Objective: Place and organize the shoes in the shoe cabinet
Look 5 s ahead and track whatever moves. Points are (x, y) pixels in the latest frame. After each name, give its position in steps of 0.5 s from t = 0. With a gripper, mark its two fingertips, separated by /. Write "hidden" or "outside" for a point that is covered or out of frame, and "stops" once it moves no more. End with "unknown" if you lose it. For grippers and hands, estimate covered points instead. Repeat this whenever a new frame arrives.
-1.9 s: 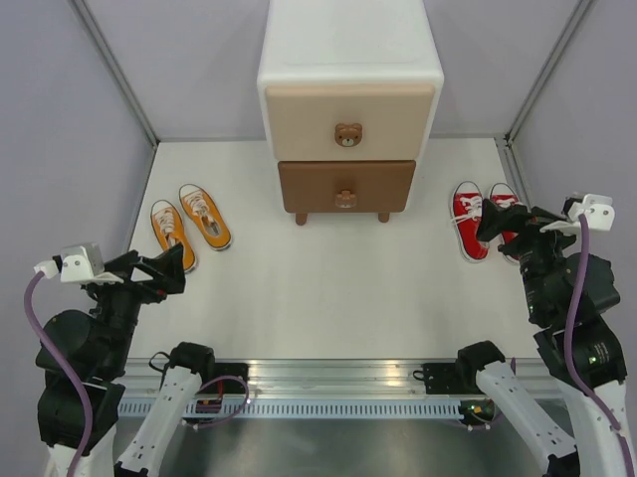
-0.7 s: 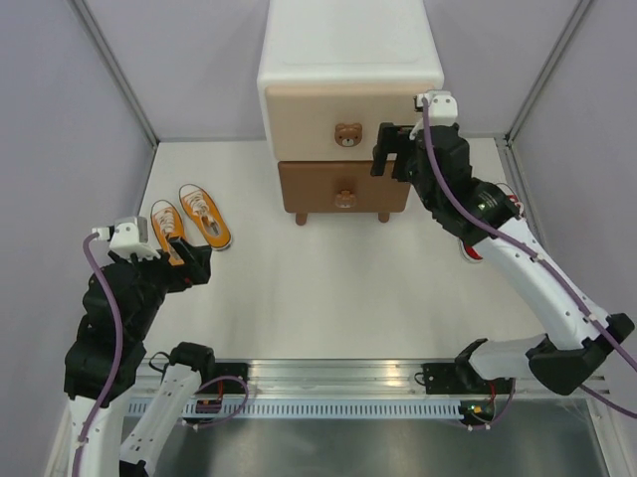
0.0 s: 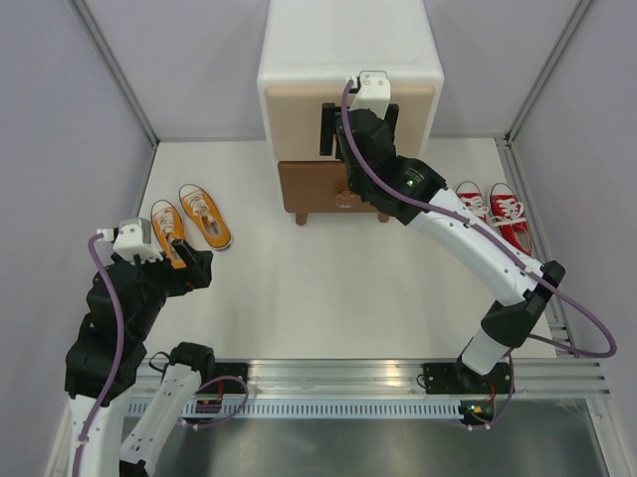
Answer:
beige drawer with bear knob: (348, 122) (348, 122) (348, 122) (353, 130) (355, 146) (356, 156) (357, 161) stops
robot's left gripper: (172, 258)/(210, 251) (173, 259)/(211, 253) (172, 261)/(209, 255) (172, 263)/(210, 257) (173, 263)/(211, 255) (174, 262)/(211, 254) (173, 262)/(210, 254) (172, 262)/(210, 254) (173, 262)/(211, 253) (185, 259)/(221, 251) (196, 258)/(231, 249)
robot's right gripper: (333, 127)/(371, 127) (332, 132)/(366, 133) (338, 130)/(363, 131) (340, 138)/(366, 139) (345, 176)/(372, 176) (342, 202)/(370, 202) (343, 215)/(372, 214) (335, 225)/(378, 222) (344, 217)/(389, 210) (364, 139)/(418, 136) (432, 77)/(480, 87)

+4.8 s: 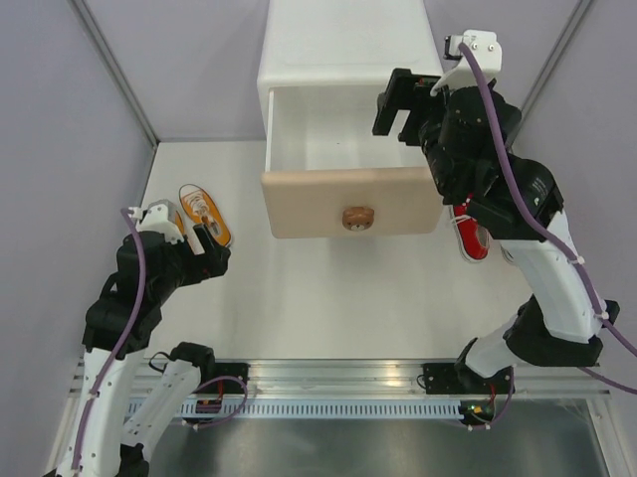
orange sneaker: (205, 217) (205, 217) (205, 217) (205, 217) (205, 217) (205, 217) (195, 193) (181, 140) (190, 83) (231, 67) (286, 84)
robot's left gripper: (193, 258)/(228, 250) (198, 257)/(233, 248) (174, 253)/(207, 235) (167, 242)/(192, 223) (196, 235)/(211, 226) (200, 234)/(205, 231) (193, 220)/(193, 220) (177, 166)/(177, 166) (179, 115)/(179, 115) (253, 96)/(253, 96) (329, 115)/(329, 115)
robot's right gripper: (383, 95)/(435, 98) (468, 96)/(511, 110) (481, 140)/(523, 155) (469, 166)/(509, 180) (476, 168)/(518, 181) (477, 171)/(520, 185) (477, 172)/(520, 185) (478, 177)/(520, 189) (476, 184)/(518, 194) (472, 187)/(514, 197) (471, 193)/(513, 202)

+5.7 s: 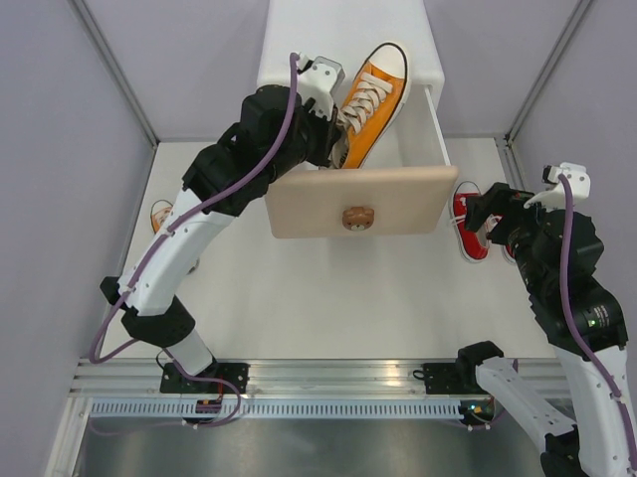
orange sneaker: (369, 109) (365, 118) (360, 127) (362, 138) (360, 132) (354, 127) (352, 126) (361, 127) (367, 128) (370, 144) (371, 158)
robot's left gripper: (339, 132)/(339, 132) (325, 128)/(325, 128) (326, 145)/(326, 145) (331, 162)/(331, 162) (333, 158)/(333, 158) (337, 159)/(337, 159) (340, 156)/(340, 156) (346, 160)/(346, 160) (353, 159)/(353, 159) (353, 158)/(358, 158) (349, 149)/(371, 147)

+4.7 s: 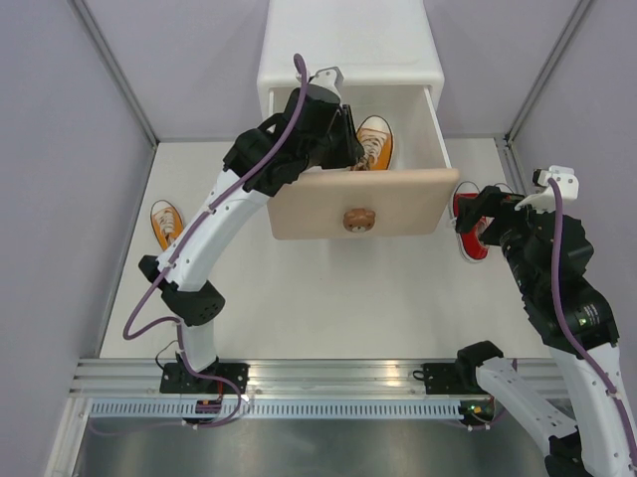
robot's left gripper: (353, 152)/(363, 151) (346, 148)/(373, 145) (329, 141)/(366, 135) (315, 136)/(355, 129) (276, 127)/(317, 120) (211, 131)/(248, 116) (172, 183)/(205, 163) (159, 246)/(181, 225) (161, 265)/(174, 250) (165, 269)/(176, 258) (171, 260)/(171, 260)
robot's right gripper: (460, 197)/(501, 203) (460, 197)/(501, 203) (465, 193)/(507, 200) (467, 191)/(509, 197) (466, 190)/(508, 196) (466, 190)/(508, 196) (462, 192)/(504, 197) (454, 199)/(495, 202) (455, 202)/(496, 203) (452, 205)/(493, 205) (448, 204)/(489, 204)

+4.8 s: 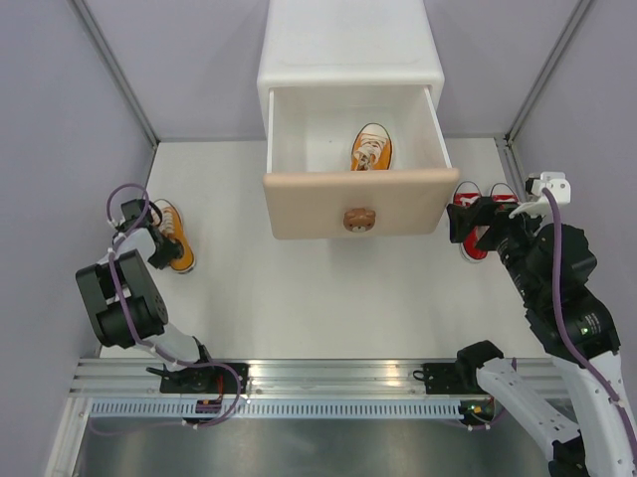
orange sneaker: (172, 236) (172, 227) (168, 194) (189, 135) (203, 74) (288, 72) (349, 98) (363, 119) (367, 132) (363, 134) (357, 133)
robot's left gripper: (170, 263)/(173, 260) (174, 252)/(174, 252) (173, 228)/(173, 228) (187, 171)/(187, 171) (200, 126)/(200, 126) (273, 117)/(273, 117) (315, 129)/(315, 129) (325, 148)/(325, 148) (320, 158)/(320, 158) (315, 159)/(315, 159) (309, 154)/(309, 154)

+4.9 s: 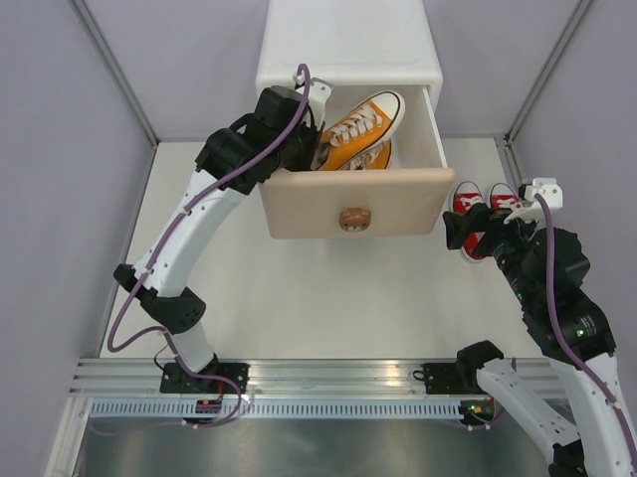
orange sneaker: (358, 133) (346, 127) (334, 124) (332, 124) (335, 126) (331, 127) (331, 127) (332, 127) (338, 128) stops

